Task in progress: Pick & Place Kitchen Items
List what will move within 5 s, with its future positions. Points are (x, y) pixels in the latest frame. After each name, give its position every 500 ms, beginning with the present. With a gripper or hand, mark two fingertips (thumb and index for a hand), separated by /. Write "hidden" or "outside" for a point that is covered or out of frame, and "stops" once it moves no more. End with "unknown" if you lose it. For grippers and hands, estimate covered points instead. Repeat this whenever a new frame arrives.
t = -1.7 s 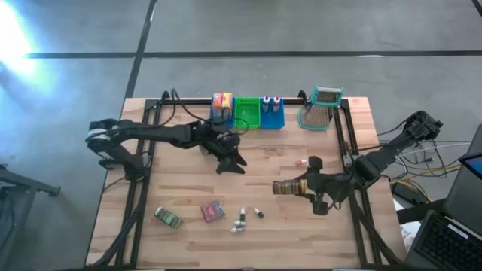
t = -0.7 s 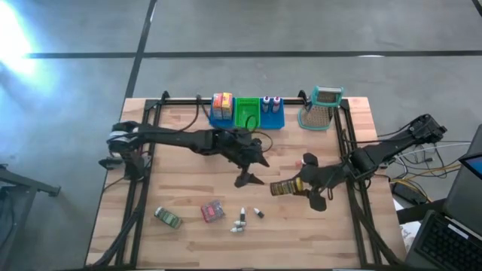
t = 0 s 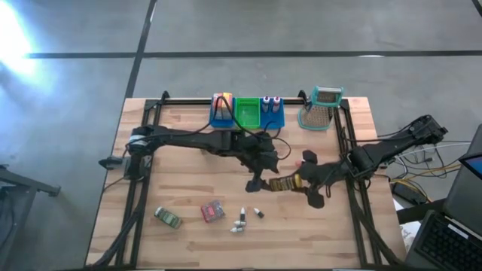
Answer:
spice jar with yellow lid: (285, 183) (283, 181) (281, 179) (280, 178) (276, 178) (273, 179) (272, 178) (273, 174) (271, 174) (268, 175) (270, 169)
robot's left gripper: (277, 173)/(272, 190) (275, 175)/(271, 192) (272, 177)/(269, 192) (272, 178)/(269, 190) (271, 179)/(268, 190) (267, 173)/(265, 183) (266, 171)/(264, 182) (270, 171)/(268, 182) (267, 167)/(264, 178) (266, 169)/(263, 180) (267, 167)/(264, 176)
robot's right gripper: (292, 190)/(291, 177) (286, 184)/(285, 171) (285, 183)/(284, 171) (286, 185)/(285, 172) (286, 187)/(285, 173) (291, 191)/(289, 174) (296, 191)/(295, 178) (296, 188)/(297, 177) (285, 188)/(284, 175) (282, 176)/(284, 159) (280, 178)/(281, 157)

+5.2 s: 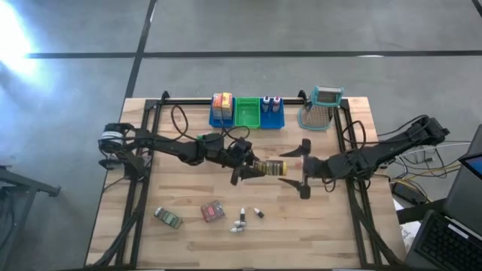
spice jar with yellow lid: (270, 168) (270, 168) (270, 169) (272, 168) (274, 166) (276, 156) (268, 132) (257, 111) (250, 102) stops
human hand: outside outside outside outside outside outside outside outside (277, 266)/(285, 254) (274, 259)/(283, 244) (272, 257)/(280, 242)
robot's left gripper: (267, 166)/(265, 174) (267, 165)/(265, 173) (267, 166)/(265, 173) (267, 167)/(264, 174) (265, 160)/(260, 169) (247, 136)/(247, 147) (223, 128)/(226, 139) (220, 128)/(222, 140) (218, 127)/(220, 140) stops
robot's right gripper: (278, 179)/(279, 157) (270, 182)/(271, 161) (273, 176)/(274, 161) (273, 175)/(274, 161) (277, 173)/(278, 160) (280, 162)/(282, 149) (273, 139)/(275, 128) (260, 115)/(261, 104) (252, 105)/(253, 96) stops

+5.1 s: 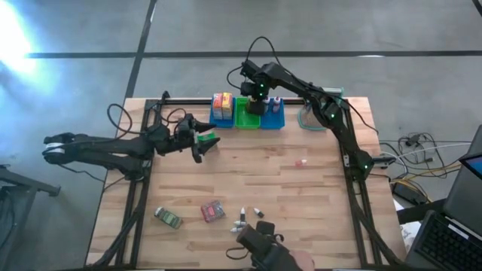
robot's left gripper: (216, 125)/(220, 138) (217, 126)/(220, 138) (217, 126)/(220, 138) (218, 131)/(221, 143) (217, 165)/(214, 180) (192, 187)/(191, 204) (184, 206)/(180, 223) (173, 209)/(169, 225) (174, 209)/(168, 224) (178, 212)/(172, 227) (180, 211)/(174, 223)
robot's right gripper: (252, 109)/(254, 100) (252, 110)/(254, 100) (255, 102)/(256, 92) (258, 112)/(258, 107) (270, 113)/(270, 113) (276, 124)/(276, 123) (284, 131)/(284, 131) (284, 130)/(284, 130) stops

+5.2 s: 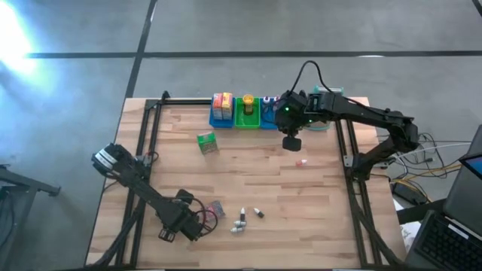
green spice jar: (169, 218) (169, 218) (169, 218) hidden hidden hidden (246, 174) (248, 193) (247, 194) (250, 190) (251, 188)
robot's left gripper: (179, 212)/(175, 222) (180, 212)/(176, 224) (180, 215)/(177, 226) (198, 196)/(198, 207) (221, 175)/(222, 189) (232, 153)/(230, 167) (246, 168)/(242, 183) (254, 191)/(245, 202) (247, 195)/(242, 205) (250, 191)/(246, 201) (251, 189)/(248, 199)
robot's right gripper: (279, 130)/(279, 130) (279, 130)/(279, 130) (279, 130)/(279, 130) (278, 131)/(278, 131) (274, 138)/(274, 138) (275, 148)/(275, 148) (289, 161)/(289, 160) (285, 177)/(280, 167) (276, 182)/(265, 166) (270, 180)/(256, 165) (273, 186)/(258, 171)

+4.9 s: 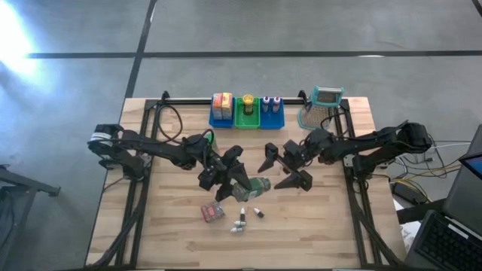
green spice jar: (251, 189) (252, 187) (255, 184) (255, 184) (255, 184) (255, 184) (255, 179) (258, 149) (257, 125) (250, 117) (246, 112)
robot's left gripper: (251, 189)/(248, 199) (253, 187)/(249, 198) (255, 184)/(252, 195) (255, 184)/(252, 195) (258, 180)/(253, 194) (261, 183)/(253, 202) (245, 181)/(239, 203) (229, 157)/(228, 180) (225, 158)/(226, 177) stops
robot's right gripper: (274, 186)/(258, 172) (273, 186)/(258, 171) (265, 186)/(251, 172) (263, 184)/(254, 175) (263, 184)/(255, 176) (263, 185)/(255, 176) (264, 182)/(257, 174) (262, 148)/(262, 139) (261, 131)/(262, 122) (255, 123)/(255, 115) (251, 116)/(251, 108)

